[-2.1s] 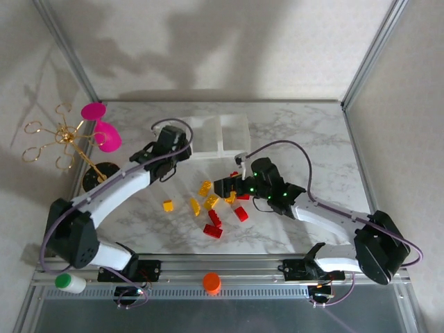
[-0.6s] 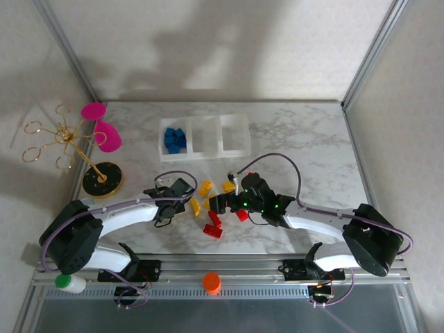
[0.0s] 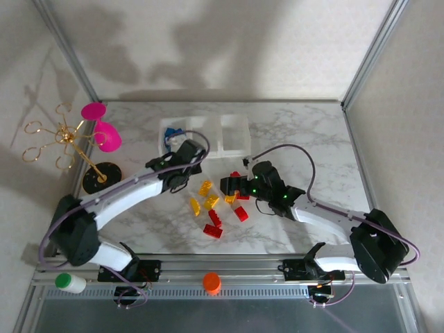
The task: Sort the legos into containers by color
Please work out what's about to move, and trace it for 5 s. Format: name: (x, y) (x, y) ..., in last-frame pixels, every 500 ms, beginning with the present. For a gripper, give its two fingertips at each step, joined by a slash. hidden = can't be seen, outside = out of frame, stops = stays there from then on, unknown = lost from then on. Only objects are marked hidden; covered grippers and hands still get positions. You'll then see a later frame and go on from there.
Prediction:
long curved yellow lego brick: (195, 206) (195, 206) (195, 206) (195, 206) (195, 206) (195, 206) (195, 206) hidden hidden hidden (210, 139)
robot's left gripper: (184, 162)/(191, 160) (197, 134)/(204, 132) (194, 133)/(209, 129) (161, 166)/(184, 158) (149, 195)/(172, 184) (146, 200)/(167, 187) (145, 203)/(165, 190) (146, 202)/(167, 189) (157, 190)/(178, 179) (160, 183)/(181, 173) (153, 190)/(173, 179)
robot's right gripper: (222, 182)/(242, 180) (233, 169)/(253, 170) (225, 172)/(246, 169) (210, 186)/(231, 179) (192, 201)/(207, 195) (188, 206)/(198, 202) (191, 203)/(196, 201) (197, 183)/(202, 181) (203, 134)/(208, 133) (204, 132)/(214, 129) (199, 168)/(216, 164)

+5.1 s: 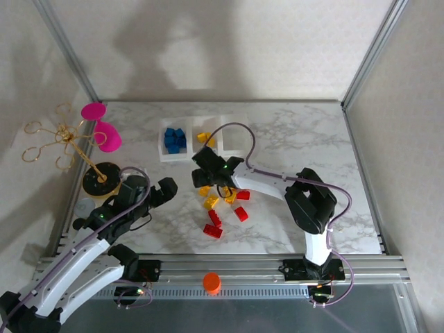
yellow lego brick: (205, 188) hidden hidden hidden hidden (204, 139) hidden (204, 138) stops
robot's left gripper: (151, 194)/(172, 183) (149, 199)/(168, 186) (149, 201)/(169, 188) (150, 202)/(169, 189) (154, 198)/(174, 185) (161, 179)/(181, 167) (161, 176)/(180, 164) (166, 190)/(186, 181) (168, 198)/(188, 189) (166, 199)/(185, 189) (165, 200)/(185, 190)
robot's right gripper: (199, 179)/(216, 175) (198, 189)/(216, 189) (201, 188)/(213, 188) (204, 186)/(211, 186) (207, 159)/(213, 159) (203, 129)/(214, 129) (202, 133)/(219, 131) (212, 173)/(231, 170) (217, 187)/(235, 185) stops

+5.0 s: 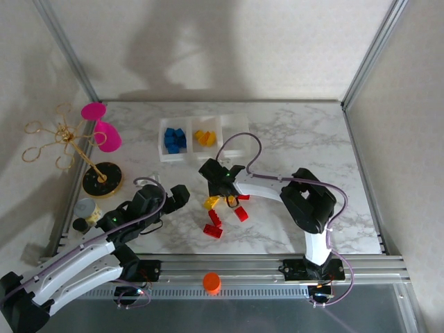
robot's left gripper: (165, 200)/(185, 190) (163, 199)/(183, 189) (165, 193)/(185, 183) (169, 181)/(190, 170) (171, 183)/(191, 172) (176, 196)/(196, 187) (175, 198)/(195, 189) (174, 198)/(194, 189) (174, 198)/(194, 189) (167, 190)/(188, 180) (164, 177)/(184, 166)
robot's right gripper: (216, 188)/(233, 187) (215, 183)/(224, 182) (210, 156)/(219, 156) (203, 136)/(215, 134) (210, 148)/(227, 146) (218, 192)/(237, 192) (222, 199)/(237, 201) (225, 192)/(234, 194) (225, 191)/(232, 192) (217, 166)/(224, 167) (204, 133)/(215, 133)

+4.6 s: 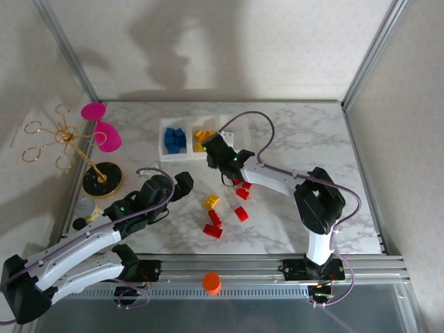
yellow lego brick: (211, 202) (211, 202) (211, 202) (211, 202) hidden hidden hidden hidden hidden hidden (196, 141)
robot's left gripper: (165, 186)/(186, 176) (165, 176)/(185, 165) (169, 177)/(190, 167) (169, 194)/(189, 184) (165, 199)/(185, 189) (157, 198)/(177, 186) (152, 198)/(171, 185) (153, 194)/(173, 181) (165, 182)/(186, 170) (167, 180)/(188, 169) (176, 188)/(196, 179)
robot's right gripper: (214, 155)/(222, 156) (203, 132)/(217, 131) (206, 141)/(223, 140) (208, 196)/(227, 188) (203, 211)/(222, 202) (196, 207)/(214, 200) (202, 201)/(210, 199) (201, 179)/(208, 178) (194, 134)/(204, 133) (201, 137)/(214, 135) (229, 167)/(246, 166)

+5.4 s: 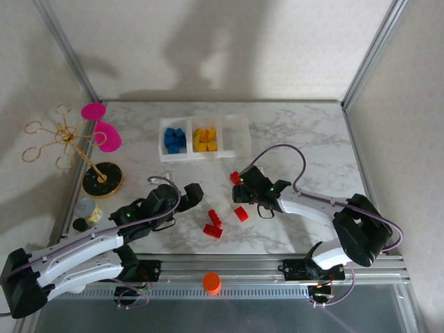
robot's left gripper: (179, 197)/(199, 188) (178, 195)/(197, 186) (176, 195)/(195, 185) (175, 195)/(195, 185) (179, 187)/(199, 177) (186, 180)/(207, 171) (185, 179)/(206, 169) (179, 188)/(199, 178) (175, 189)/(195, 178) (174, 190)/(194, 180) (177, 183)/(198, 173)
robot's right gripper: (238, 194)/(256, 193) (234, 196)/(250, 196) (239, 195)/(248, 194) (238, 192)/(244, 192) (233, 157)/(238, 157) (232, 132)/(241, 132) (237, 140)/(250, 141) (234, 169)/(249, 168) (227, 176)/(240, 174) (230, 174)/(237, 173) (227, 150)/(234, 149)

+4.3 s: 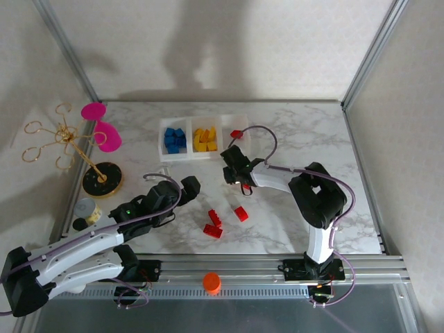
long red lego brick: (249, 180) (249, 180) (249, 180) (249, 180) (249, 180) hidden hidden hidden hidden hidden (234, 129)
robot's left gripper: (174, 190)/(194, 180) (176, 186)/(197, 176) (177, 172)/(198, 162) (179, 172)/(200, 162) (183, 184)/(204, 175) (185, 192)/(205, 184) (185, 192)/(206, 184) (185, 192)/(206, 184) (185, 177)/(206, 169) (187, 170)/(207, 161) (185, 173)/(205, 164)
robot's right gripper: (230, 175)/(237, 173) (226, 156)/(233, 156) (229, 130)/(236, 130) (232, 129)/(245, 129) (249, 164)/(266, 166) (241, 181)/(261, 185) (243, 179)/(253, 181) (242, 175)/(249, 175) (235, 139)/(242, 139) (230, 125)/(242, 125) (233, 141)/(249, 140)

